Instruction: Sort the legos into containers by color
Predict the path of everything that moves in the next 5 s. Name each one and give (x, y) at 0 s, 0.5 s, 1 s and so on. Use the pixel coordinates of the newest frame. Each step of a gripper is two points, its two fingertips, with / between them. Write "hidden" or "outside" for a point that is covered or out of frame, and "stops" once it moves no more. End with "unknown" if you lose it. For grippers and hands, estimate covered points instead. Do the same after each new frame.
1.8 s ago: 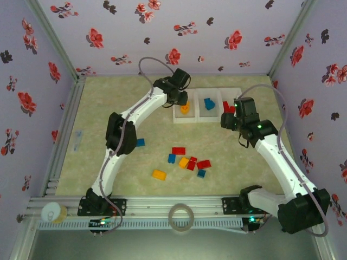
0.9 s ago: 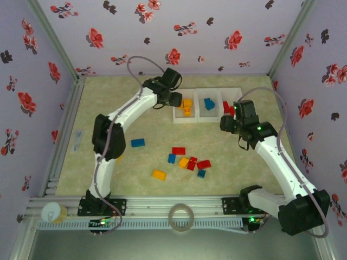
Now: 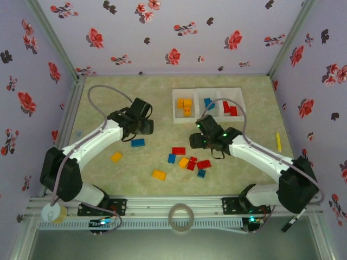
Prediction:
long red brick: (178, 151) (178, 151) (178, 151) hidden hidden hidden hidden (230, 99) hidden hidden hidden
robot's left gripper: (136, 126)/(149, 127) (130, 130)/(143, 130) (127, 131)/(140, 130) (126, 131)/(139, 130) (126, 131)/(139, 130) (126, 131)/(139, 130) (127, 131)/(140, 130) (127, 131)/(141, 130) (116, 140)/(131, 136) (106, 159)/(121, 150) (109, 160)/(123, 150)
robot's right gripper: (194, 141)/(206, 139) (178, 145)/(194, 145) (171, 147)/(187, 146) (173, 149)/(187, 148) (175, 147)/(186, 147) (201, 114)/(213, 115) (228, 91)/(238, 94) (226, 90)/(239, 94) (224, 96)/(237, 99) (211, 108)/(226, 110) (213, 116)/(228, 118)

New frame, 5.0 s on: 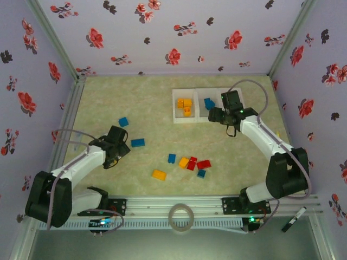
small yellow brick: (116, 157) hidden hidden hidden hidden hidden hidden (181, 106) stops
robot's left gripper: (109, 160)/(123, 150) (111, 161)/(121, 153) (114, 157)/(121, 152) (132, 123)/(140, 120) (162, 99)/(170, 99) (177, 92)/(184, 92) (177, 95)/(188, 96) (167, 95)/(179, 97) (145, 113)/(158, 113) (137, 127)/(150, 126) (136, 127)/(149, 126)
robot's right gripper: (213, 116)/(228, 118) (213, 118)/(227, 120) (213, 117)/(228, 120) (216, 120)/(230, 123) (220, 121)/(235, 124) (223, 125)/(238, 128) (223, 126)/(238, 130) (223, 126)/(238, 130) (221, 127)/(236, 131) (206, 140)/(220, 141) (199, 160)/(213, 160)

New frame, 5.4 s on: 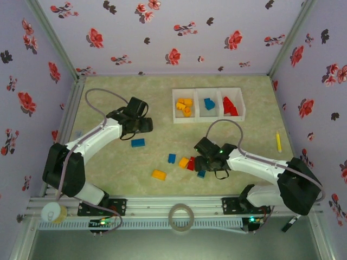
rectangular red brick: hidden hidden hidden (210, 153) hidden (229, 97) (229, 99) hidden (229, 99) stops
small yellow brick: (181, 106) (181, 106) (181, 106) (181, 106) (181, 106) (181, 110) (181, 115) stops
robot's left gripper: (136, 127)/(149, 126) (136, 127)/(149, 125) (135, 127)/(148, 126) (135, 127)/(148, 126) (136, 128)/(149, 127) (137, 129)/(150, 128) (139, 130)/(152, 129) (147, 138)/(160, 138) (161, 151)/(173, 153) (167, 155)/(177, 157) (170, 155)/(176, 156)
robot's right gripper: (199, 165)/(214, 165) (198, 166)/(213, 164) (201, 162)/(212, 161) (215, 127)/(225, 130) (228, 89)/(238, 93) (226, 89)/(238, 94) (221, 98)/(235, 102) (208, 119)/(221, 122) (207, 124)/(221, 126) stops

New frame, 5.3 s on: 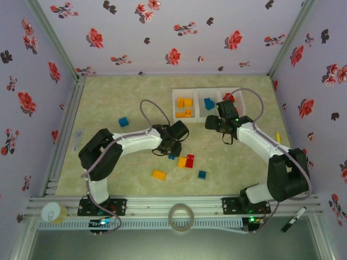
small yellow brick: (182, 162) (182, 162) (182, 162) (182, 162) (182, 162) (182, 162) (182, 162) (181, 162) (176, 160) (173, 159) (172, 159)
small blue brick: (172, 155) (186, 125) hidden (208, 114) stops
robot's left gripper: (171, 151)/(176, 152) (184, 120)/(189, 121) (200, 98)/(205, 99) (192, 97)/(204, 99) (171, 108)/(184, 109) (159, 124)/(172, 125) (159, 122)/(171, 123) (159, 122)/(171, 122) (158, 122)/(170, 123) stops
robot's right gripper: (210, 123)/(223, 126) (215, 121)/(229, 125) (221, 125)/(236, 128) (221, 128)/(236, 132) (204, 140)/(218, 142) (190, 153)/(203, 154) (187, 160)/(201, 161) (188, 162)/(201, 163) (183, 160)/(196, 160) (180, 159)/(189, 159) (186, 152)/(190, 152)

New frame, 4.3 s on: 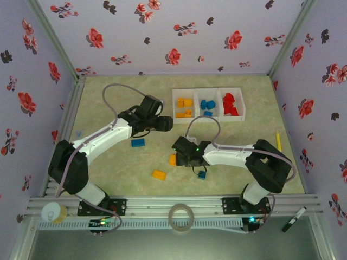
robot's left gripper: (157, 122)/(170, 123) (156, 123)/(168, 124) (156, 123)/(168, 124) (155, 123)/(168, 124) (154, 123)/(167, 124) (159, 129)/(172, 131) (165, 151)/(177, 155) (167, 156)/(178, 160) (170, 156)/(175, 158) (171, 151)/(176, 153) (169, 138)/(174, 139)
robot's right gripper: (181, 160)/(192, 160) (182, 157)/(186, 156) (199, 133)/(203, 133) (232, 96)/(236, 97) (233, 100)/(243, 103) (225, 105)/(237, 108) (219, 119)/(232, 122) (220, 121)/(232, 125) stops

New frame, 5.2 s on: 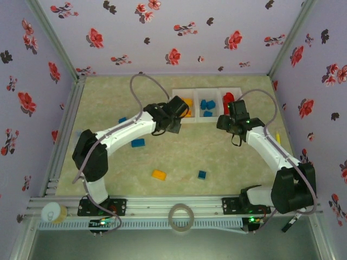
square dark blue brick: (202, 175) (202, 175) (202, 175) (202, 175) (202, 175) (202, 175) hidden hidden hidden hidden (210, 107)
robot's left gripper: (169, 124)/(174, 125) (175, 101)/(181, 102) (175, 103)/(185, 105) (167, 105)/(177, 108) (152, 113)/(164, 114) (151, 114)/(163, 115) (151, 115)/(163, 115) (151, 112)/(163, 113) (159, 112)/(171, 116) (162, 118)/(174, 123) (162, 120)/(173, 125)
robot's right gripper: (222, 123)/(234, 126) (223, 125)/(236, 128) (224, 126)/(237, 130) (217, 133)/(230, 136) (203, 160)/(216, 161) (198, 168)/(210, 170) (197, 171)/(207, 172) (200, 167)/(206, 168) (209, 117)/(215, 118) (212, 103)/(218, 104) (208, 100)/(219, 101)

